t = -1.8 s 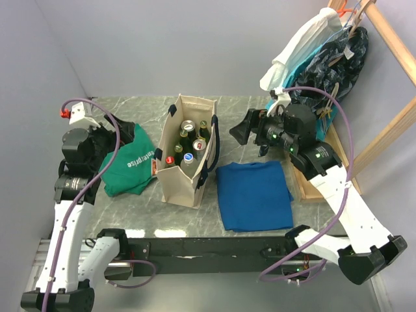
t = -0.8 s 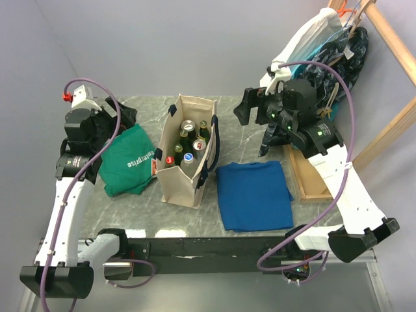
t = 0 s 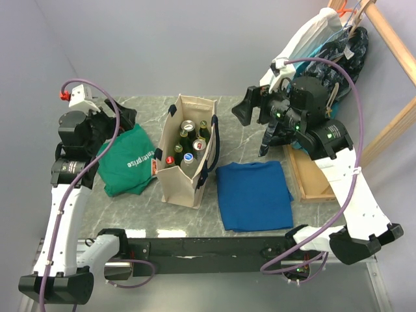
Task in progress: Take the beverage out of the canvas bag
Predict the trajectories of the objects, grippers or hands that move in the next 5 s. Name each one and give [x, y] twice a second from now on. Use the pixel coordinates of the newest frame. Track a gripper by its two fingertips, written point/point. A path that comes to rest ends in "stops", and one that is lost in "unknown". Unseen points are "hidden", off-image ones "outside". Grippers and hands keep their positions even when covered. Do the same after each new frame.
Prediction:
robot's left gripper: [113, 118]/[134, 111] [116, 122]/[138, 115] [129, 131]/[148, 126] [136, 150]/[153, 146] [129, 156]/[148, 152] [122, 157]/[143, 151] [118, 154]/[139, 149] [122, 157]/[142, 152] [121, 156]/[141, 150] [116, 155]/[137, 149] [124, 156]/[144, 151]
robot's right gripper: [233, 109]/[254, 103] [230, 105]/[252, 103] [219, 112]/[238, 107] [207, 128]/[225, 120] [200, 135]/[222, 127] [206, 127]/[229, 124] [193, 130]/[216, 123] [177, 148]/[198, 135] [172, 154]/[191, 141] [167, 154]/[187, 140] [162, 156]/[182, 141]

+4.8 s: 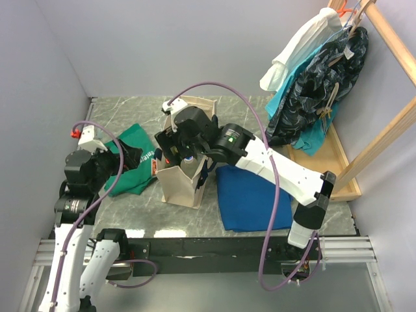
robot's right gripper: [165, 155]/[186, 141] [162, 159]/[181, 144] [162, 160]/[182, 145] [164, 162]/[182, 148] [162, 166]/[180, 152] [161, 168]/[177, 155] [160, 168]/[174, 157] [160, 168]/[175, 156] [163, 168]/[175, 158] [167, 166]/[173, 161] [167, 166]/[173, 161]

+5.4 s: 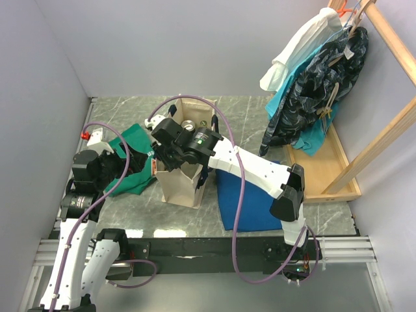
glass cola bottle with red cap: hidden hidden [172, 173] [172, 171] [172, 168] [172, 164] [172, 159] [173, 156] [175, 152] [178, 148] [187, 139]
robot's left gripper: [126, 159]/[146, 155] [126, 160]/[146, 155] [126, 160]/[146, 155] [126, 160]/[146, 155] [126, 160]/[146, 155] [125, 160]/[145, 155] [126, 160]/[145, 154] [126, 160]/[145, 154] [120, 157]/[141, 151] [120, 155]/[140, 149] [126, 148]/[146, 145]
robot's right gripper: [167, 164]/[173, 159] [167, 163]/[172, 158] [167, 159]/[173, 154] [166, 157]/[172, 152] [165, 152]/[171, 147] [166, 148]/[172, 142] [165, 142]/[171, 137] [167, 138]/[174, 132] [169, 133]/[176, 127] [170, 128]/[177, 122] [177, 118]/[184, 112]

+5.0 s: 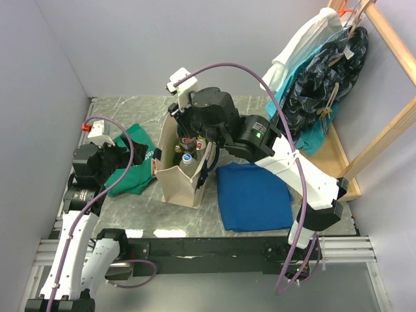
glass cola bottle with red cap: [187, 138] [194, 132] [202, 124] [210, 117] [219, 110] [229, 104] [236, 100] [234, 102] [233, 105] [232, 107] [231, 110]
robot's right gripper: [177, 118]/[184, 112] [179, 114]/[187, 108] [185, 105]/[193, 99] [200, 86]/[209, 80] [231, 65]/[240, 62] [244, 62]/[252, 60] [232, 71]/[240, 69] [233, 79]/[239, 78] [232, 82]/[238, 81] [230, 86]/[236, 84] [229, 88]/[236, 86]

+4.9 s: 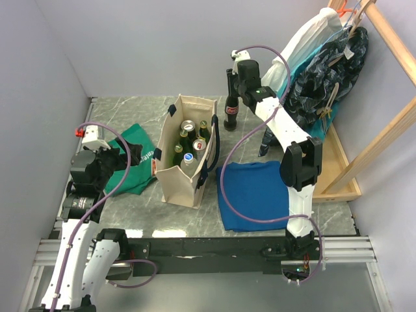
robot's right gripper: [230, 87]/[236, 86] [229, 88]/[235, 86] [229, 89]/[235, 88] [228, 89]/[235, 88] [228, 89]/[234, 88] [227, 90]/[233, 89] [226, 90]/[234, 89] [226, 90]/[234, 88] [228, 87]/[237, 85] [231, 82]/[241, 79] [229, 84]/[241, 81]

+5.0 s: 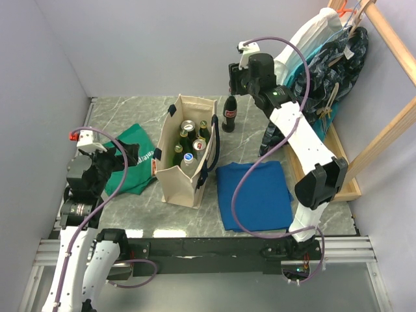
robot's right gripper: [229, 84]/[241, 81] [232, 80]/[245, 76] [223, 87]/[239, 82] [195, 111]/[211, 100] [188, 142]/[201, 131] [184, 163]/[196, 151] [181, 172]/[194, 157] [180, 168]/[194, 153] [179, 157]/[195, 144] [180, 159]/[195, 147] [181, 163]/[196, 151]

